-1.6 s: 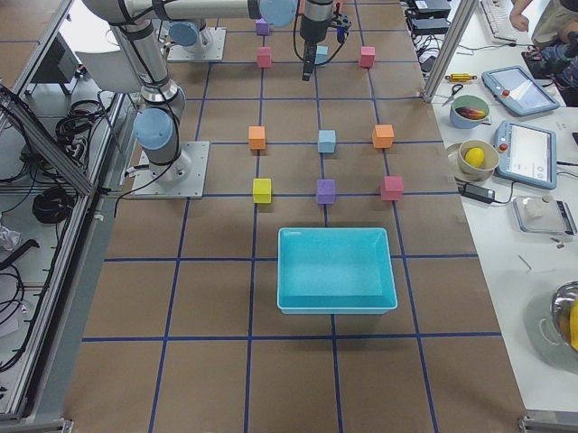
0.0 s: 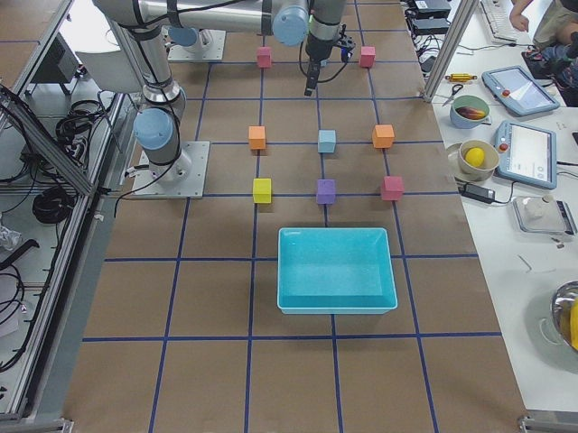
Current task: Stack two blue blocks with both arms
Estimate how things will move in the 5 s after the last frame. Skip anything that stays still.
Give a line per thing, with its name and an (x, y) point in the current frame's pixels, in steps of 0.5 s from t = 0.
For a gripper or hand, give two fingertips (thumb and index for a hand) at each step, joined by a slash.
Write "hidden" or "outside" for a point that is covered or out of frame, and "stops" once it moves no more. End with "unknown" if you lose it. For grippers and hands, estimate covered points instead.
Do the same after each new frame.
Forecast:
light blue block: (327, 142) (327, 142) (327, 142) (327, 142) (338, 132) (355, 116) (367, 98) stops
light blue block: (321, 56) hidden hidden (321, 56) (320, 53) (320, 49) hidden hidden hidden hidden (334, 44)
left gripper: (308, 96)/(308, 89) (329, 120)/(328, 113) (329, 132)/(328, 125) (326, 143)/(325, 136) (336, 137)/(335, 130) (354, 121)/(353, 114) (364, 102)/(365, 95) (365, 98)/(367, 91) (363, 98)/(365, 91) (361, 94)/(364, 87) (360, 85)/(362, 79)
right gripper: outside outside outside (322, 55)/(322, 50) (322, 53)/(322, 48) (322, 51)/(322, 45) (322, 48)/(322, 42) (323, 47)/(323, 41) (324, 46)/(324, 41) (329, 46)/(329, 41) (335, 46)/(335, 41)

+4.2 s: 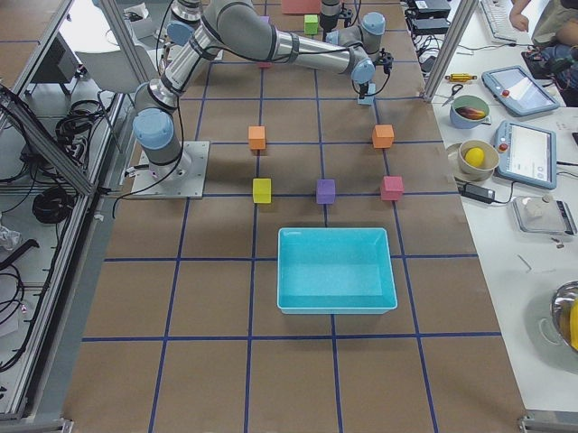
light blue block: hidden hidden (334, 44) hidden hidden (368, 70) (368, 79) stops
left gripper: (362, 98)/(365, 91) (361, 90)/(363, 83) (353, 84)/(354, 78) (332, 85)/(333, 79) (319, 82)/(319, 76) (312, 80)/(312, 74) (312, 78)/(312, 73) (311, 77)/(311, 72) stops
right gripper: (325, 46)/(325, 41) (332, 46)/(332, 41) (340, 47)/(340, 42) (354, 52)/(354, 47) (364, 62)/(364, 56) (369, 72)/(369, 66) (370, 81)/(369, 74) (369, 84)/(369, 77) (369, 82)/(369, 75) outside outside
person's hand: (527, 24)/(522, 31) (527, 24)/(522, 31) (527, 24)/(522, 31) (527, 24)/(522, 31) (527, 24)/(522, 31) (527, 24)/(522, 31) (527, 24)/(522, 31) (527, 25)/(527, 32) (523, 26)/(521, 32) (519, 30)/(518, 36) (518, 33)/(519, 42)

